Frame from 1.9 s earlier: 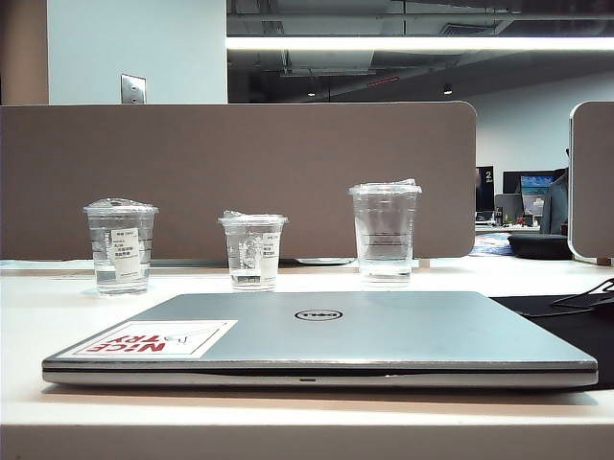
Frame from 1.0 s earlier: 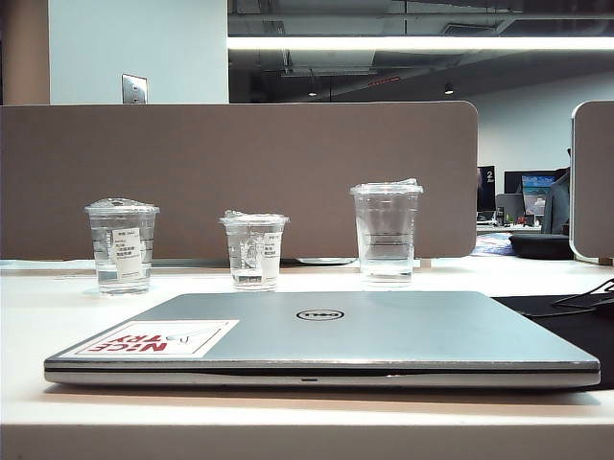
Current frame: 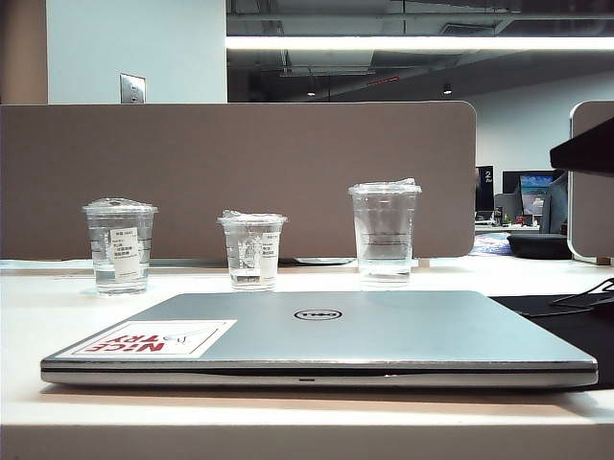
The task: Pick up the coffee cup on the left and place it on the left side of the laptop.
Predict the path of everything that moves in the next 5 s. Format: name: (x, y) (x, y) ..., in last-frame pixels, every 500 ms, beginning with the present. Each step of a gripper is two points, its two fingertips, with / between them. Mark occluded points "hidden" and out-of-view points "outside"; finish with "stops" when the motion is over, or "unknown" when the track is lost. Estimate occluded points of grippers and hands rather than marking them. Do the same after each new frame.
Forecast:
clear lidded plastic cup with label: (121, 246) (121, 246) (121, 246) (121, 246) (121, 246) (119, 245) (105, 228) (89, 213) (53, 225) (60, 242) (68, 254)
robot's left gripper: outside outside outside/(64, 183) (64, 281)/(125, 281) (96, 276)/(150, 276) (100, 272)/(146, 275) (108, 267)/(148, 270) (75, 238)/(120, 241) (42, 264)/(91, 262) (59, 288)/(107, 286) (54, 298)/(102, 298)

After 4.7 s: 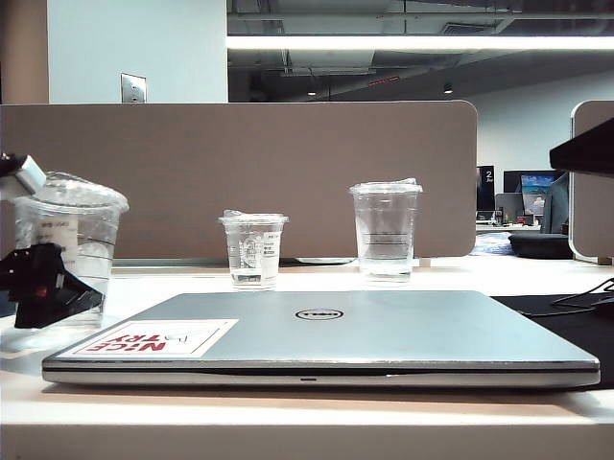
robot's left gripper: (52, 297)/(100, 296) (48, 297)/(110, 297) (12, 318)/(79, 318) (11, 294)/(76, 292) (66, 316)/(69, 315) (86, 187)/(87, 185) (51, 3)/(51, 0) outside outside outside outside

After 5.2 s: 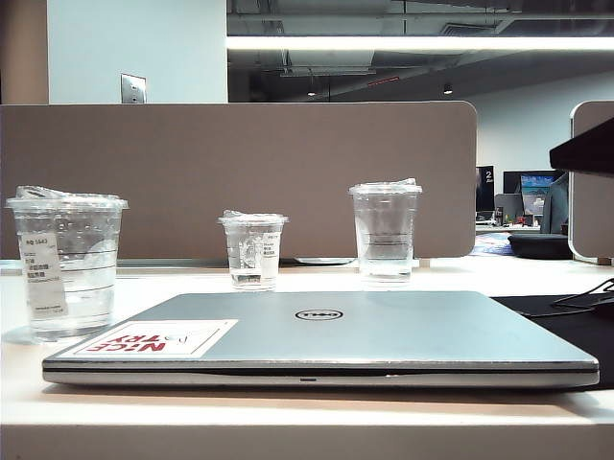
robot's right gripper: (557, 159)/(557, 159) (557, 159)/(557, 159) (557, 159)/(557, 159) (557, 159)/(557, 159) (557, 159)/(557, 159) (557, 159)/(557, 159) outside outside stops

